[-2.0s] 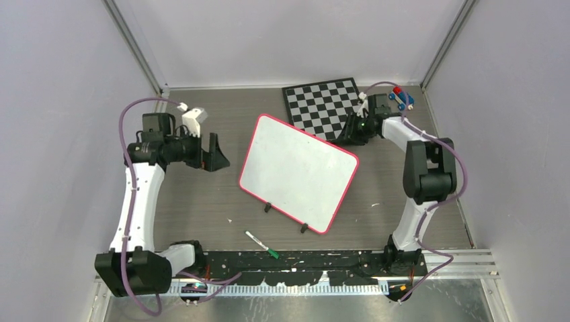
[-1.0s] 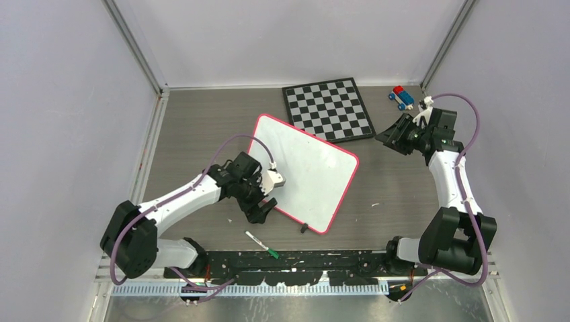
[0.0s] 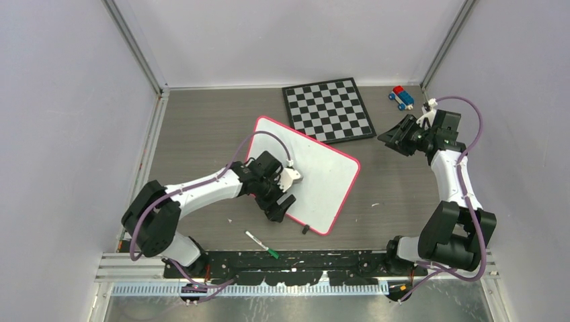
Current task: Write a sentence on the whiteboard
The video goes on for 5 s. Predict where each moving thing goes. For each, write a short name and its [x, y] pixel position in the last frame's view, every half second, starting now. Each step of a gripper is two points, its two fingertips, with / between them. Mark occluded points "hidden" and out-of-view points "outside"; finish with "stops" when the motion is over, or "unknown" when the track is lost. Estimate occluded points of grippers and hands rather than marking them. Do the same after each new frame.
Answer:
red-framed whiteboard: [300, 175] [293, 166] [290, 164] [290, 164] [290, 164] [290, 164] [290, 164] [290, 164] [289, 160] [287, 153] [285, 148]
robot's left gripper: [272, 204]/[282, 220] [294, 206]/[304, 223] [305, 193]/[302, 219] [286, 175]/[287, 200] [234, 139]/[255, 146] [220, 138]/[242, 139] [213, 139]/[236, 138] [211, 142]/[233, 139] [216, 146]/[238, 143] [218, 144]/[237, 142] [226, 142]/[239, 141]
robot's right gripper: [379, 138]/[386, 143] [380, 138]/[386, 144] [378, 140]/[386, 146] [356, 163]/[365, 163] [336, 190]/[346, 188] [334, 197]/[345, 194] [330, 193]/[337, 191] [332, 193]/[334, 192] [330, 189]/[333, 188] [326, 175]/[329, 175] [328, 173]/[330, 172]

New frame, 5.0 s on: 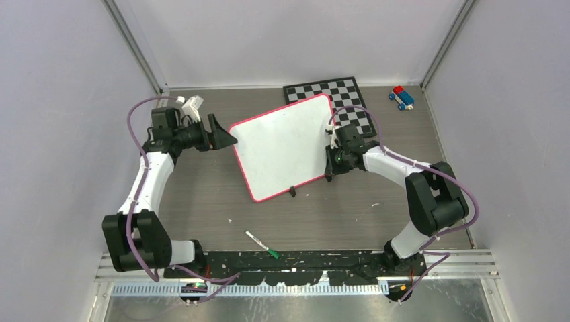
red-framed whiteboard: [285, 148] [289, 147] [299, 143] stops
white marker pen: [261, 244] [261, 244] [261, 244] [261, 244] [261, 244] [261, 244] hidden hidden [283, 213] [280, 162] [275, 116]
green marker cap: [273, 254] [273, 254] [273, 254] [273, 254] [273, 254] [273, 254] hidden hidden [297, 208] [285, 148] [272, 95]
robot's left gripper: [223, 141]/[237, 140] [250, 144]/[252, 144] [263, 139]/[264, 140] [249, 143]/[258, 147] [222, 145]/[240, 158] [249, 197]/[251, 218] [260, 231]/[254, 248] [265, 237]/[261, 246] [282, 216]/[282, 217] [283, 148]/[284, 148] [276, 113]/[276, 113]
robot's right gripper: [328, 173]/[330, 172] [329, 172]/[331, 172] [330, 172]/[332, 172] [327, 173]/[329, 172] [320, 165]/[334, 162] [331, 158]/[347, 157] [340, 156]/[355, 157] [340, 157]/[355, 159] [339, 153]/[353, 155] [329, 122]/[340, 122] [288, 141]/[295, 137]

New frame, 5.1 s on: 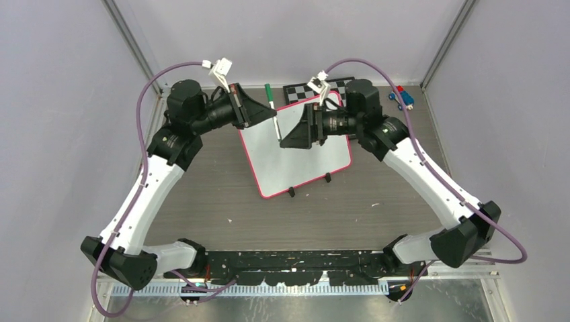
white marker pen: [274, 114] [275, 116] [288, 143] [291, 171] [292, 182] [292, 185] [292, 170] [285, 132] [285, 124] [291, 126] [293, 128]
green marker cap: [269, 93] [270, 96] [281, 129] [281, 159] [280, 171] [279, 174] [275, 162] [266, 130] [265, 124] [269, 126] [271, 129]
robot's left gripper: [274, 110]/[275, 110] [274, 111]/[275, 111] [250, 124]/[262, 129] [265, 154]/[271, 161] [276, 168]/[280, 171] [282, 174]/[282, 175] [279, 163]/[279, 164] [269, 125]/[269, 126] [268, 121]/[268, 121] [273, 125]/[273, 124] [276, 127]/[276, 127]
robot's right gripper: [281, 144]/[288, 140] [273, 138]/[274, 137] [294, 164]/[295, 162] [308, 193]/[308, 192] [307, 199]/[307, 197] [306, 199]/[307, 197] [302, 182]/[310, 168] [292, 127]/[296, 129] [292, 117]/[291, 121] [288, 130]/[289, 132] [286, 131]/[288, 132]

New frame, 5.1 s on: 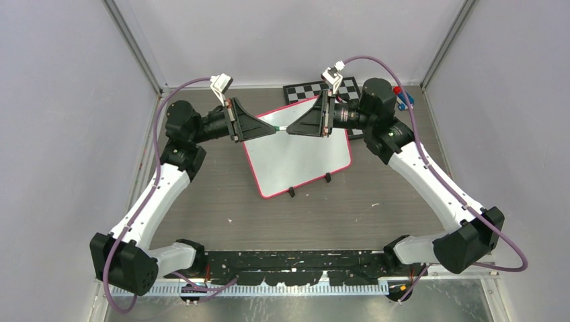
white marker pen: [293, 128] [293, 130] [294, 128] [305, 128] [331, 144] [350, 156] [357, 157] [354, 159] [351, 159] [347, 157] [342, 156]
green marker cap: [272, 129] [273, 130] [270, 130] [264, 128] hidden hidden hidden hidden [210, 190] stops
robot's left gripper: [276, 128]/[276, 128] [276, 130]/[277, 130] [276, 132]/[276, 131] [255, 126]/[255, 125] [202, 132]/[205, 132] [192, 175]/[195, 176] [194, 190]/[196, 190] [193, 194]/[200, 195] [191, 176]/[210, 180] [196, 144]/[216, 147] [218, 132]/[228, 131]
robot's right gripper: [286, 131]/[287, 131] [286, 132]/[288, 133] [287, 134]/[288, 134] [313, 113]/[314, 114] [335, 139]/[337, 139] [350, 157]/[353, 157] [356, 158]/[359, 157] [353, 160]/[356, 159] [351, 160]/[353, 159] [348, 159]/[350, 158] [343, 157]/[345, 156]

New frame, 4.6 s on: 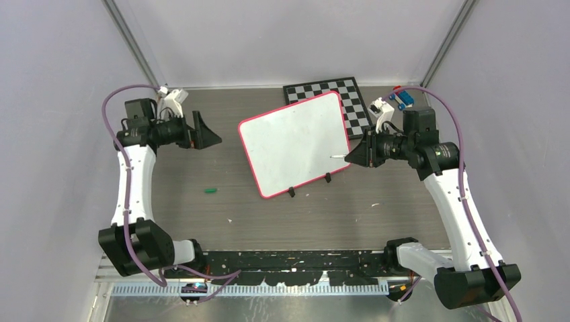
red-framed whiteboard: [295, 144] [295, 144] [295, 144] [295, 144] [298, 145] [311, 153] [317, 160] stops
white marker pen: [346, 157] [341, 156] [335, 155] [330, 155] [327, 157] [326, 162] [319, 151] [302, 145] [290, 143] [284, 139] [282, 138]
robot's left gripper: [204, 137]/[221, 138] [222, 131]/[232, 130] [232, 135]/[241, 132] [240, 126]/[245, 125] [251, 132]/[251, 132] [269, 142]/[269, 143] [265, 156]/[269, 158] [261, 149]/[265, 151] stops
robot's right gripper: [347, 158]/[349, 157] [341, 156]/[343, 155] [334, 158]/[336, 157] [330, 155]/[331, 154] [326, 160]/[327, 159] [328, 166]/[330, 165] [321, 152]/[322, 151] [293, 153]/[295, 151] [288, 146]/[291, 144] [281, 140]/[284, 138] [280, 139]/[282, 137]

